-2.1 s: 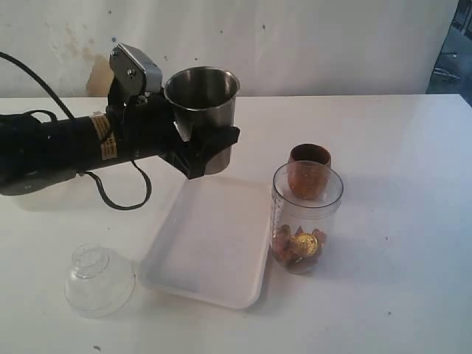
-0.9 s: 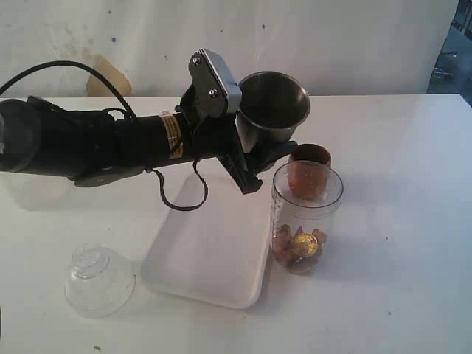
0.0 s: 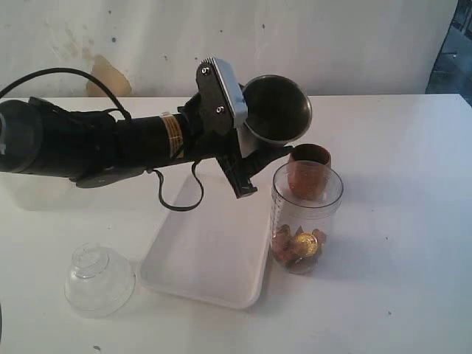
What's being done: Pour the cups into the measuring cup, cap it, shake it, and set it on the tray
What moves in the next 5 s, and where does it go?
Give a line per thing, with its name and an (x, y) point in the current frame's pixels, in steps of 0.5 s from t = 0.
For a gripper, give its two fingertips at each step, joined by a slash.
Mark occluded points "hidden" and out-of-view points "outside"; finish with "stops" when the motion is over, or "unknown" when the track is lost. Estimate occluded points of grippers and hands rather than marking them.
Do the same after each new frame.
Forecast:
stainless steel cup: (271, 117) (276, 114) (282, 111) (284, 115) (286, 119) (287, 119) (285, 114) stops
robot's left gripper: (271, 100)/(292, 149) (276, 97)/(297, 147) (282, 91)/(297, 144) (290, 94)/(294, 151) (292, 94)/(292, 150) (294, 88)/(294, 145) (290, 80)/(293, 138) (291, 79)/(292, 136) (293, 78)/(290, 134) (293, 76)/(288, 132) (296, 76)/(287, 129)

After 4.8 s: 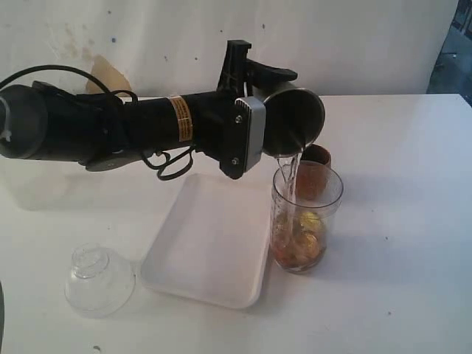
stainless steel cup: (283, 117) (285, 111) (274, 95) (224, 82) (161, 97) (161, 121) (162, 130) stops
robot's left gripper: (295, 76)/(287, 130) (297, 75)/(288, 128) (284, 75)/(303, 128) (217, 61)/(255, 78) (158, 101)/(193, 112) (159, 116)/(192, 126) (159, 122)/(192, 132) (152, 119)/(197, 132) (150, 96)/(197, 109) (135, 52)/(188, 65) (62, 18)/(132, 27)

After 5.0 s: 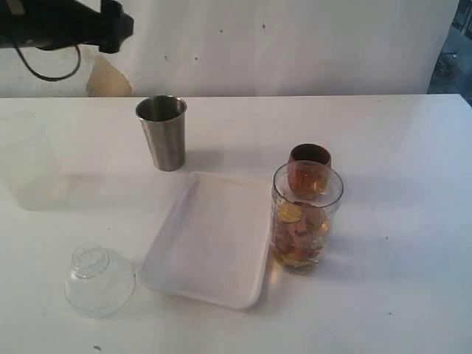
clear domed shaker lid: (100, 282) (100, 282) (100, 282) (96, 282) (89, 282) (163, 160) (257, 156) (297, 165) (301, 169) (308, 168) (310, 165)
robot's left gripper: (62, 18)/(132, 27) outside/(65, 115) (31, 232)/(105, 241) (66, 255)/(129, 271) (66, 273)/(100, 282) (129, 134)/(165, 134) (246, 132)/(287, 138) (269, 154)/(308, 163) (277, 140)/(316, 149) (293, 137)/(330, 144) (296, 135)/(332, 142)

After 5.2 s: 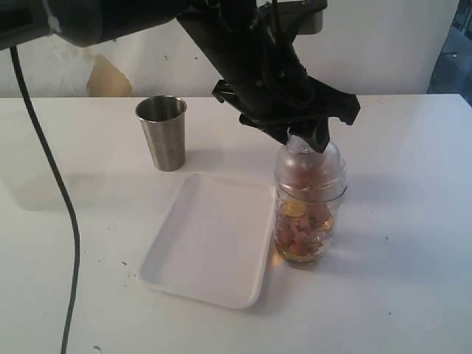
robot's left gripper: (294, 142)/(330, 150) (292, 144)/(350, 154) (296, 140)/(355, 152) (317, 109)/(353, 117) (332, 126)/(333, 126) (335, 127)/(335, 127) (326, 132)/(327, 132) (336, 142)/(336, 142) (329, 156)/(329, 156) (334, 148)/(334, 148) (337, 139)/(338, 139)

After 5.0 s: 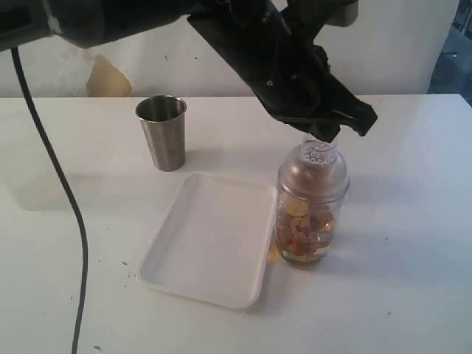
translucent plastic cup: (29, 161) (29, 161) (29, 161) (29, 161) (29, 161) (28, 161) (34, 156) (94, 189) (101, 194) (102, 196) (102, 198)
robot's left gripper: (337, 139)/(338, 139) (336, 144)/(336, 144) (312, 56)/(312, 56) (100, 92)/(100, 92) outside/(25, 130) (27, 140)/(57, 148) (44, 151)/(47, 152) (126, 191)/(130, 193) (123, 182)/(127, 184) (120, 177)/(146, 187) (112, 147)/(153, 163)

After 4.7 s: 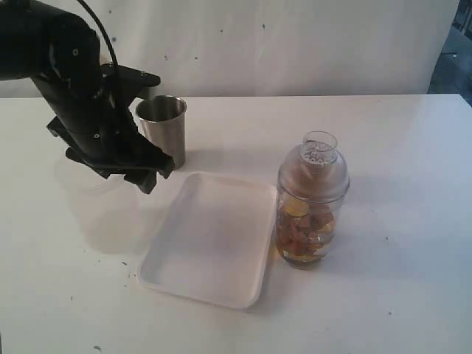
robot's left gripper: (112, 174)/(152, 189) (103, 95)/(129, 105) outside outside outside (4, 192)/(5, 192) outside outside outside outside outside

